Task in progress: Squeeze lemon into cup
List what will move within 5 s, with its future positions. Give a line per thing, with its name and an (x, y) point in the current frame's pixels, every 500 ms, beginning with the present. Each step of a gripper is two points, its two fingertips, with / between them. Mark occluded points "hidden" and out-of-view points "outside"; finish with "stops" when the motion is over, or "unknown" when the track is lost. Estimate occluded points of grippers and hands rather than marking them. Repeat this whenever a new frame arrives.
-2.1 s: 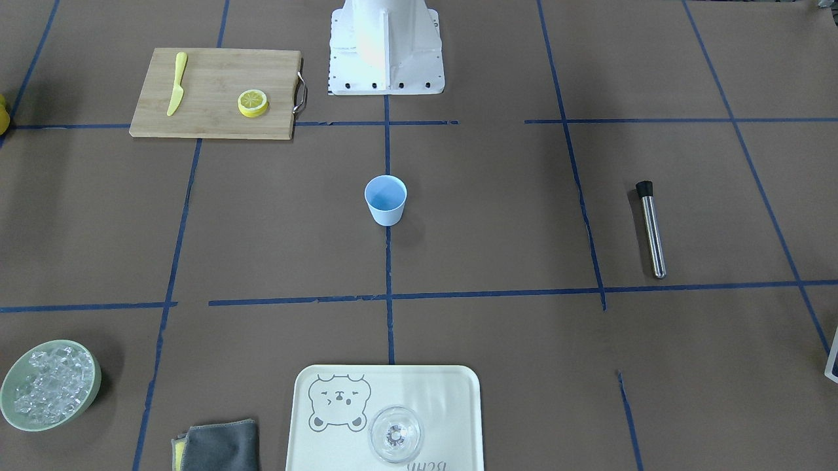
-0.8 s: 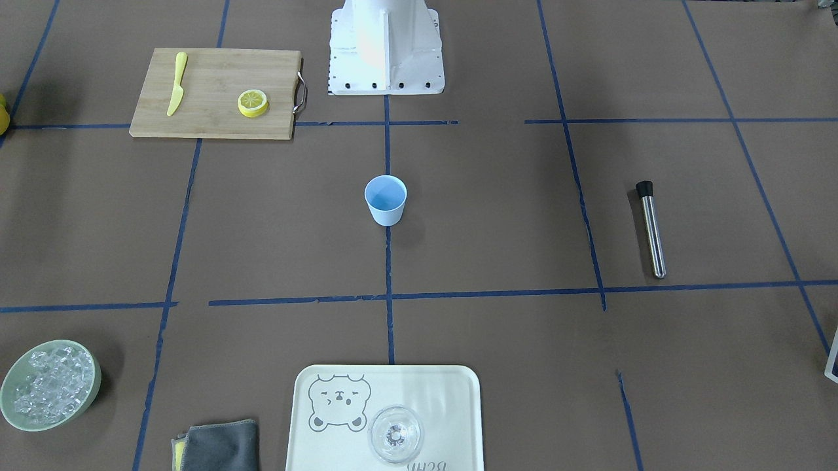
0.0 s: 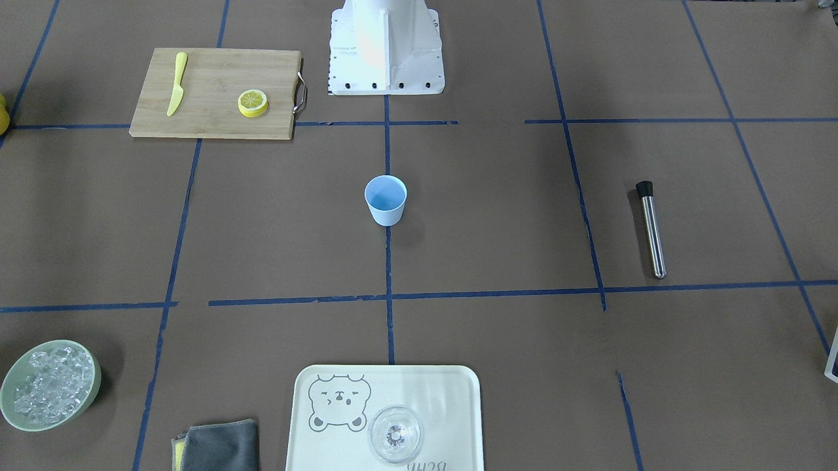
robot's right gripper: outside (33, 155)/outside (150, 136)/(99, 146) (222, 116)/(176, 125) (266, 97)/(223, 102) (268, 99)/(226, 103) (268, 102)/(228, 105) (269, 103)/(229, 106) stops

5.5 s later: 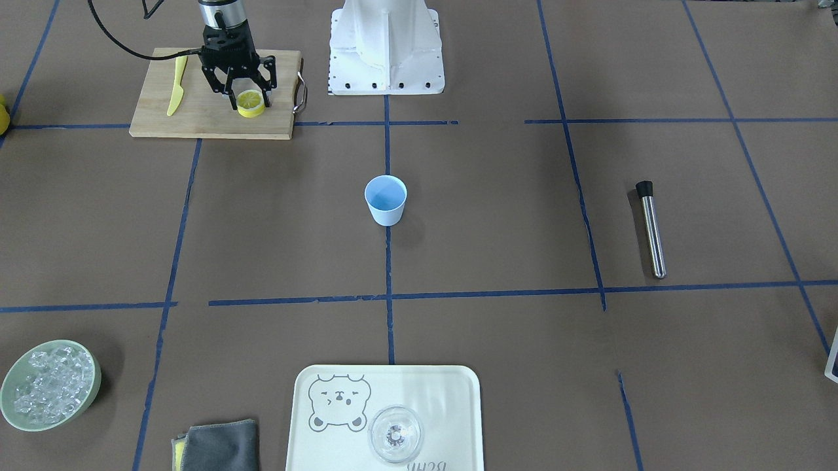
yellow lemon slice: (250, 101) (251, 100) (253, 99) (259, 97) (265, 95) (280, 100) (322, 124) (364, 148) (374, 159) (383, 170) (387, 180)
robot's right gripper: (266, 106)/(236, 108) (267, 106)/(240, 108) (266, 107)/(241, 109) (267, 106)/(241, 108) (271, 100)/(252, 101) (301, 100)/(283, 101) (339, 117)/(319, 117) (374, 151)/(354, 151) (398, 175)/(377, 175) (399, 180)/(379, 180) (406, 177)/(370, 178)

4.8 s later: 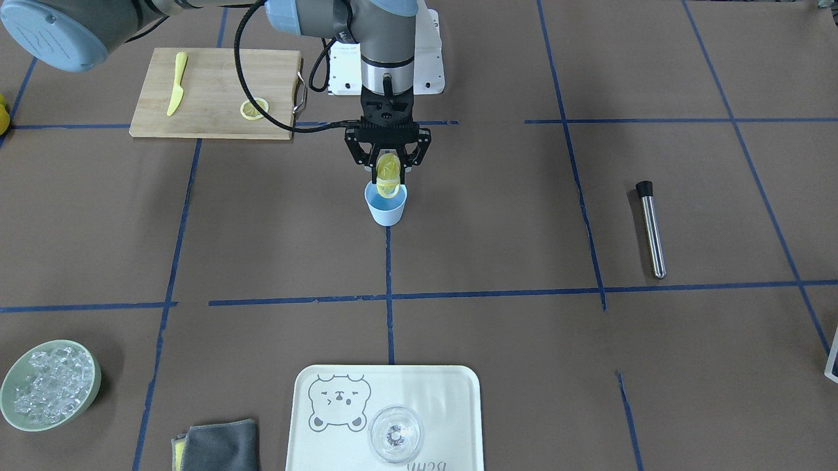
yellow lemon slice: (388, 175) (387, 186) (387, 196) stops
robot's left gripper: outside outside outside outside outside outside/(783, 170) (769, 212)/(718, 189) (713, 234)/(675, 228) (685, 254)/(656, 251) (681, 267)/(651, 263) (674, 267)/(645, 263)
robot's right gripper: (397, 180)/(378, 180) (411, 175)/(365, 176) (382, 180)/(330, 186) (273, 216)/(214, 231) (120, 232)/(54, 254) outside outside outside stops

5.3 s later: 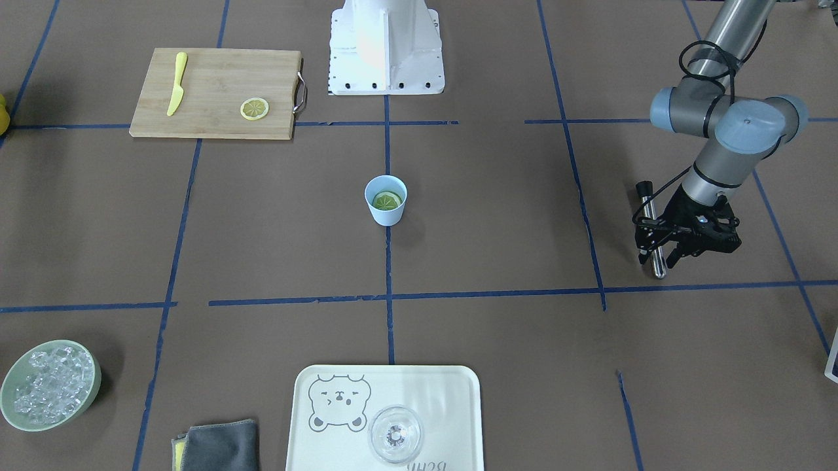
steel muddler with black tip: (651, 229) (649, 227) (635, 224) (595, 218) (546, 209) (483, 195) (419, 181) (375, 174) (378, 185) (378, 186) (373, 175)
robot's left gripper: (668, 266)/(642, 262) (661, 264)/(646, 262) (649, 260)/(635, 256) (614, 263)/(597, 255) (512, 221)/(499, 208) (409, 163)/(400, 147) (369, 157)/(360, 141) (365, 177)/(355, 163) (366, 186)/(356, 173) (366, 188)/(356, 176) (360, 174)/(350, 160)

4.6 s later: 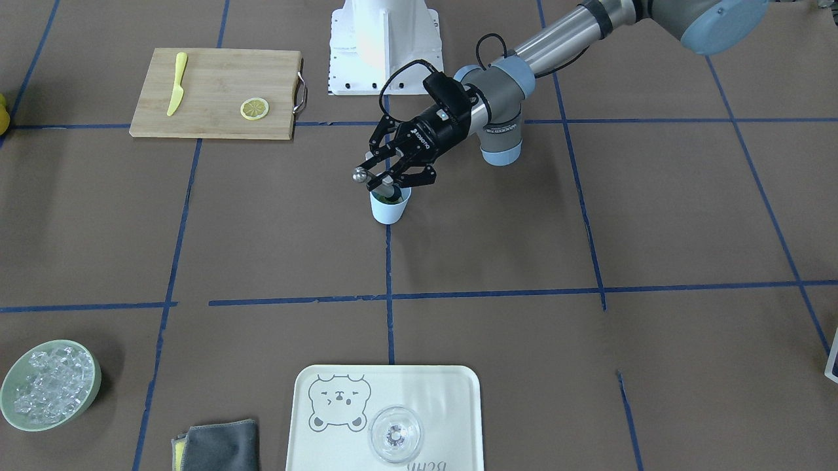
steel muddler with black tip: (378, 186) (371, 173) (384, 170) (440, 188) (558, 206) (624, 216) (640, 219) (656, 222) (649, 220) (642, 218) (638, 218)
robot's left gripper: (365, 187)/(355, 175) (359, 169)/(348, 156) (358, 167)/(344, 153) (430, 204)/(412, 193) (576, 238)/(558, 230) (637, 243)/(620, 240) (660, 255)/(646, 256) (671, 259)/(657, 259) (658, 256)/(644, 256) (652, 254)/(639, 254) (650, 253)/(637, 253)

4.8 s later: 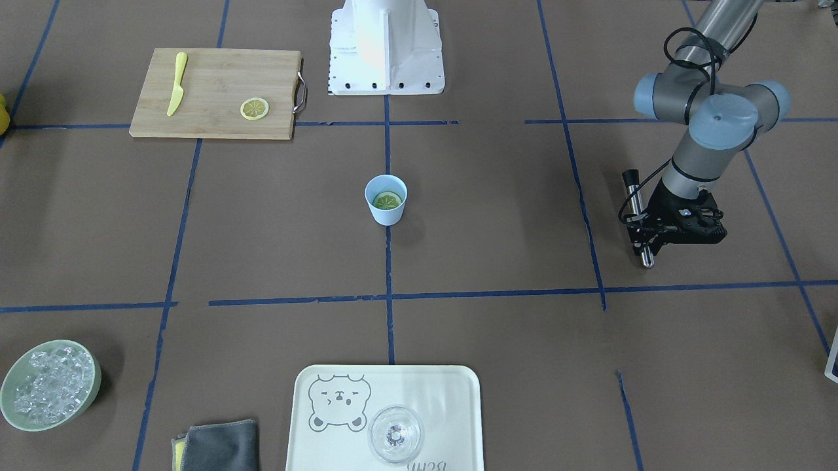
robot's left gripper: (651, 253)/(637, 253) (652, 254)/(637, 254) (666, 249)/(622, 247) (722, 251)/(669, 242) outside/(816, 225) outside outside outside outside stops

